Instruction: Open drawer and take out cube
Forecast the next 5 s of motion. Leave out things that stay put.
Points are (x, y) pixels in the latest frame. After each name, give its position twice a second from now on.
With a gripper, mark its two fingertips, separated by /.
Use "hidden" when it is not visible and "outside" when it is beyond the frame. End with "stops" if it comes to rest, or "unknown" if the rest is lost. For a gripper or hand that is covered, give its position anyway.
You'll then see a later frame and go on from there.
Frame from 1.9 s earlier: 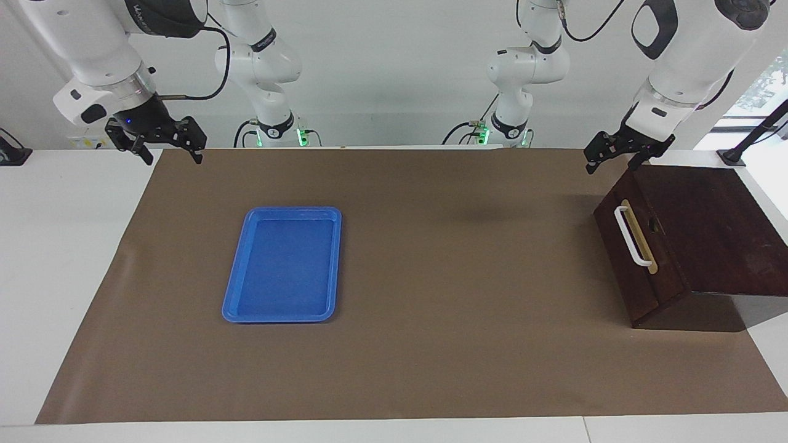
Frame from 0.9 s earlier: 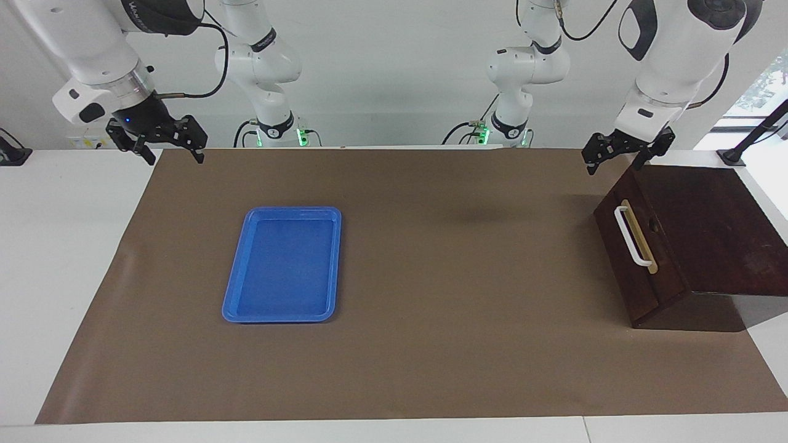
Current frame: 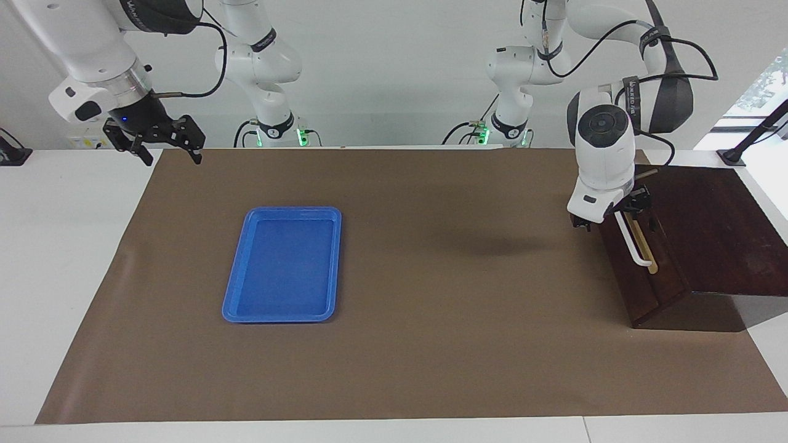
yellow cube: hidden hidden hidden hidden hidden hidden hidden (644, 223) (630, 223) (621, 223) (614, 223)
wooden drawer with white handle: (680, 236) (680, 236) (680, 236) (680, 236) (680, 236) (680, 236) (676, 236) (662, 236) (643, 236) (636, 236) (629, 236)
robot's left gripper: (590, 227)/(632, 216) (590, 236)/(632, 226) (599, 238)/(640, 232) (602, 242)/(643, 237) (600, 245)/(641, 241) (595, 246)/(635, 243) (591, 246)/(631, 243) (567, 244)/(606, 242) (555, 242)/(594, 241) (549, 240)/(587, 239) (541, 238)/(579, 238)

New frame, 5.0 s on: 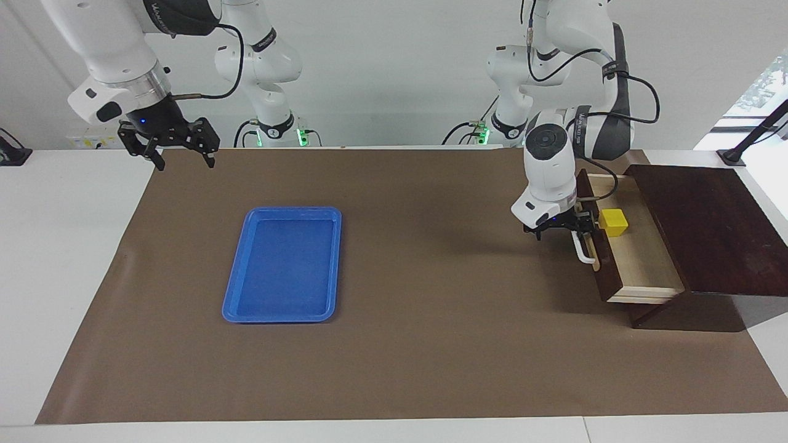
robot's left gripper: (541, 238)/(579, 238) (547, 232)/(586, 231) (550, 205)/(592, 201) (602, 204)/(628, 182) (644, 217)/(641, 187) (644, 225)/(629, 195) (634, 230)/(618, 200) (629, 233)/(613, 203) (627, 233)/(611, 204) (623, 232)/(612, 209) (623, 229)/(614, 212)
robot's right gripper: (164, 167)/(210, 164) (165, 167)/(211, 165) (167, 166)/(212, 164) (164, 165)/(209, 163) (163, 164)/(209, 162) (180, 162)/(222, 164) (227, 166)/(261, 176) (286, 176)/(309, 196) (338, 184)/(354, 209) (357, 185)/(370, 211) (360, 186)/(373, 212)

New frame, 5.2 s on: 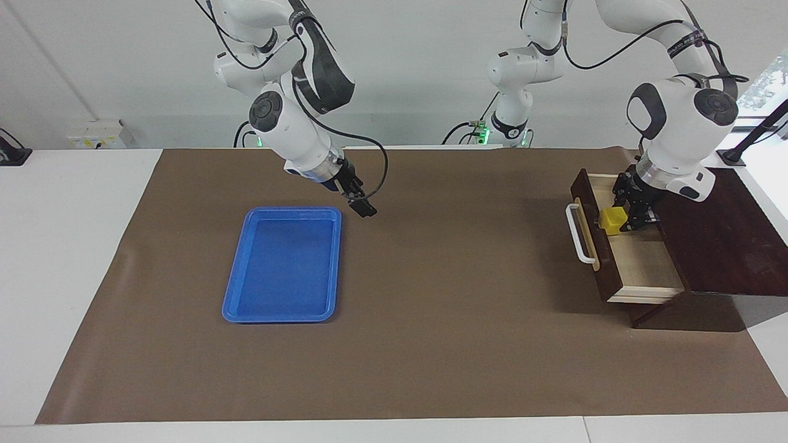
yellow cube: (613, 220) (622, 212) (592, 204) (502, 213) (483, 222) (476, 224) (474, 224) (469, 221) stops
robot's left gripper: (624, 229)/(615, 212) (638, 213)/(628, 195) (581, 217)/(571, 197) (514, 223)/(506, 203) (498, 231)/(491, 212) (490, 233)/(483, 214) (485, 232)/(479, 213) (482, 231)/(476, 212) stops
robot's right gripper: (360, 187)/(373, 213) (360, 188)/(372, 214) (369, 192)/(376, 219) (392, 189)/(397, 217) (410, 191)/(415, 221) (437, 201)/(444, 232) (443, 205)/(452, 236) (448, 207)/(457, 239) (453, 207)/(463, 238) (456, 206)/(466, 236) (461, 217)/(465, 236)

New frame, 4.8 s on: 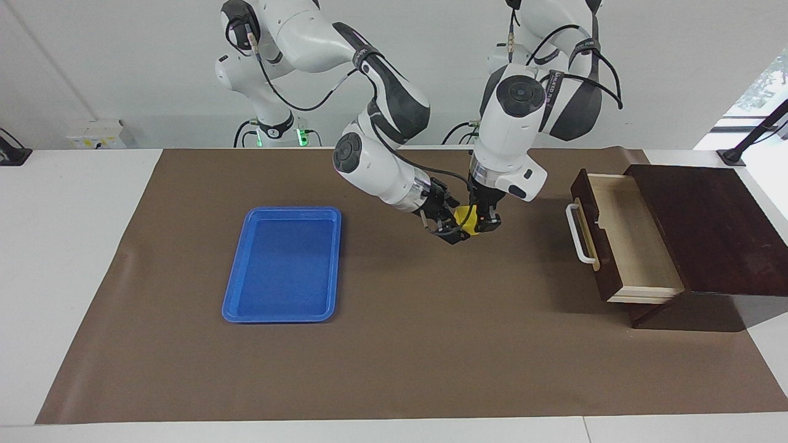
yellow cube: (467, 220) (465, 220) (465, 220) (465, 221) (459, 227) (385, 242) (330, 239) (303, 237) (287, 241) (284, 246) (283, 247)
wooden drawer with white handle: (628, 236) (628, 236) (628, 236) (628, 236) (628, 236) (628, 236) (636, 236) (655, 236) (678, 236) stops
robot's left gripper: (479, 230)/(473, 211) (479, 229)/(473, 211) (479, 229)/(473, 211) (480, 231)/(473, 210) (504, 241)/(492, 208) (562, 253)/(552, 220) (603, 255)/(594, 223) (643, 253)/(632, 223) (650, 253)/(640, 223) (653, 250)/(642, 220) (636, 226)/(631, 196)
robot's right gripper: (457, 209)/(465, 237) (461, 217)/(465, 235) (461, 217)/(465, 236) (461, 218)/(465, 236) (453, 224)/(456, 244) (388, 243)/(386, 265) (319, 234)/(318, 253) (292, 228)/(291, 244) (288, 238)/(288, 254) (285, 244)/(284, 260) (285, 244)/(284, 261)

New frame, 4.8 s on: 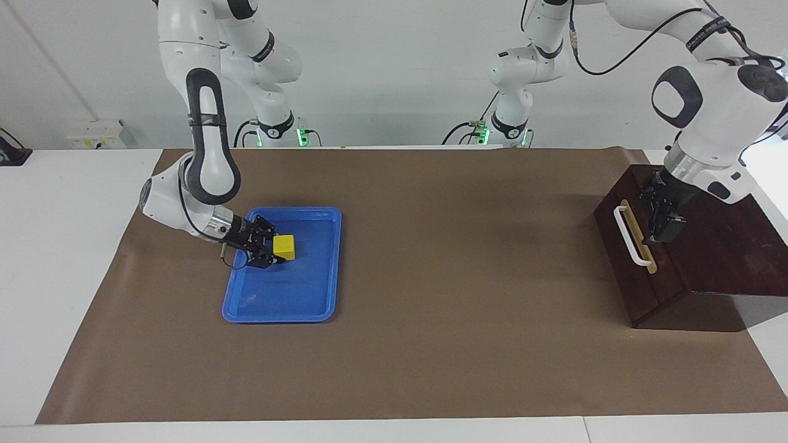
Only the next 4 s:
robot's left gripper: (645, 235)/(637, 204) (622, 207)/(631, 181) (619, 176)/(644, 159) (602, 169)/(639, 163) (584, 166)/(622, 161) (574, 162)/(613, 158) (571, 160)/(611, 158) (565, 161)/(604, 159) (565, 161)/(604, 159)
robot's right gripper: (285, 244)/(284, 261) (283, 241)/(282, 265) (283, 237)/(280, 265) (265, 193)/(268, 221) (220, 166)/(247, 179) (189, 163)/(232, 161) (186, 166)/(229, 162) (169, 166)/(213, 163) (167, 167)/(213, 163)

